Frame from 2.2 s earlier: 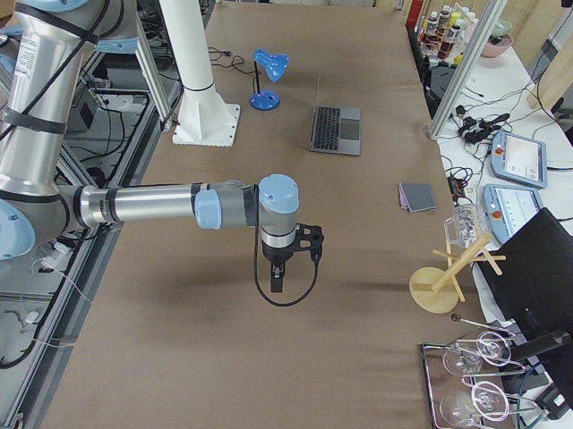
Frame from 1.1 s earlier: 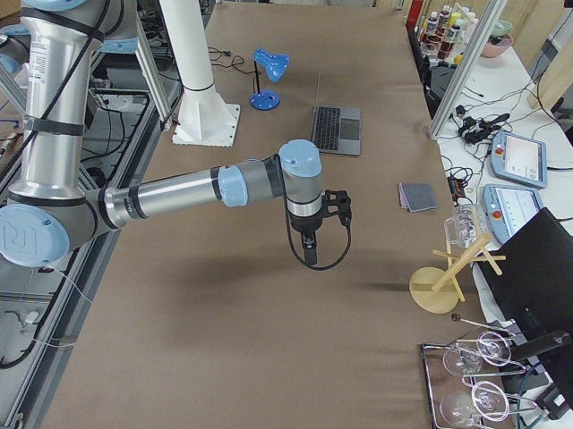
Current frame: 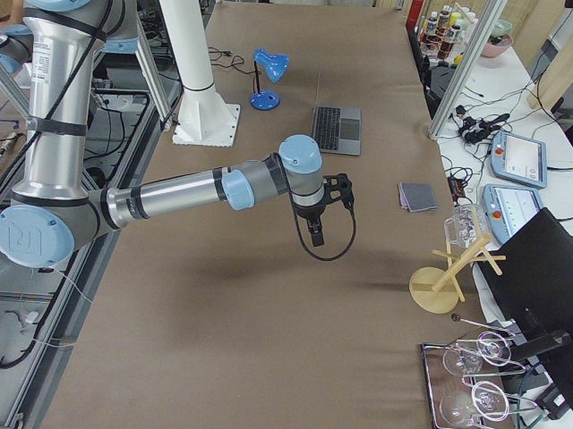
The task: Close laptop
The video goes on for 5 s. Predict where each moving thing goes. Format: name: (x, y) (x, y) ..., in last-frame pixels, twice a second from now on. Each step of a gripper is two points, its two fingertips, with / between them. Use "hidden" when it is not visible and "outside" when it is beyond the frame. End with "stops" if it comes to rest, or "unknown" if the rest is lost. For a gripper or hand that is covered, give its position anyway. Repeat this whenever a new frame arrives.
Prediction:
robot's left gripper: outside outside/(331, 1) (327, 25)/(322, 25) (308, 43)/(308, 43) (304, 56)/(304, 56) (309, 71)/(309, 71) (312, 77)/(312, 77) (314, 77)/(314, 77) (318, 77)/(318, 77) (323, 79)/(323, 79) (336, 85)/(336, 85)
robot's right gripper: (312, 215)/(318, 242) (315, 189)/(318, 215) (303, 158)/(302, 173) (290, 145)/(290, 145) (290, 120)/(290, 120) (297, 109)/(297, 109) (303, 110)/(303, 110) (308, 111)/(308, 111) (314, 114)/(314, 114) (324, 116)/(324, 116) (333, 124)/(333, 124)

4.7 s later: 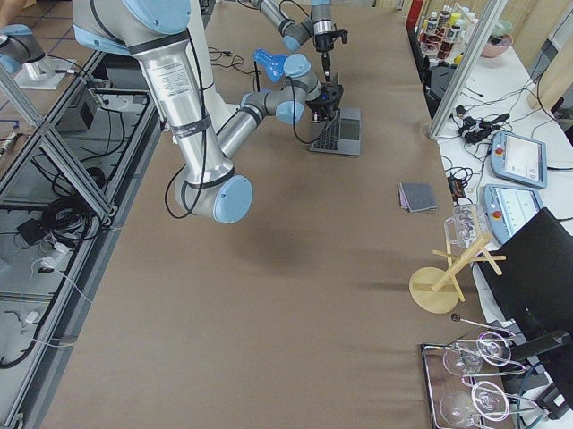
robot's left gripper: (329, 82)/(329, 82) (341, 88)/(341, 88) (354, 96)/(354, 96) (358, 102)/(358, 102) (356, 93)/(356, 94) (349, 65)/(348, 68) (350, 18)/(343, 29) outside/(334, 5) outside/(327, 1) outside/(316, 2) outside/(314, 2)
robot's right gripper: (328, 119)/(328, 119) (335, 128)/(335, 128) (340, 137)/(340, 137) (342, 146)/(342, 146) (346, 141)/(346, 141) (348, 150)/(346, 153) (336, 166)/(336, 182) (318, 225)/(323, 249) (289, 282)/(293, 313) (279, 285)/(281, 317) (278, 284)/(279, 317)

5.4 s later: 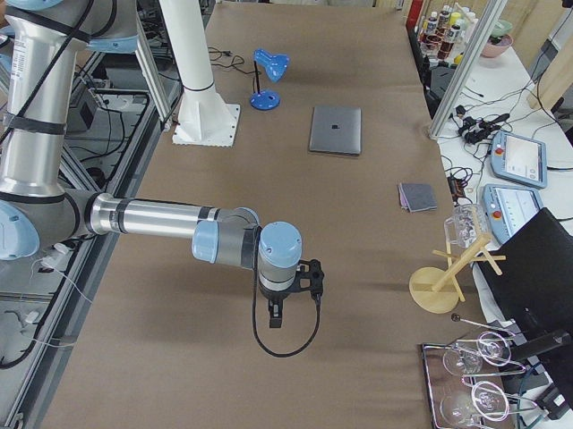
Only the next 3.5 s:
robot's right gripper: (274, 287)/(275, 319) (268, 290)/(268, 322) (266, 291)/(265, 324) stops

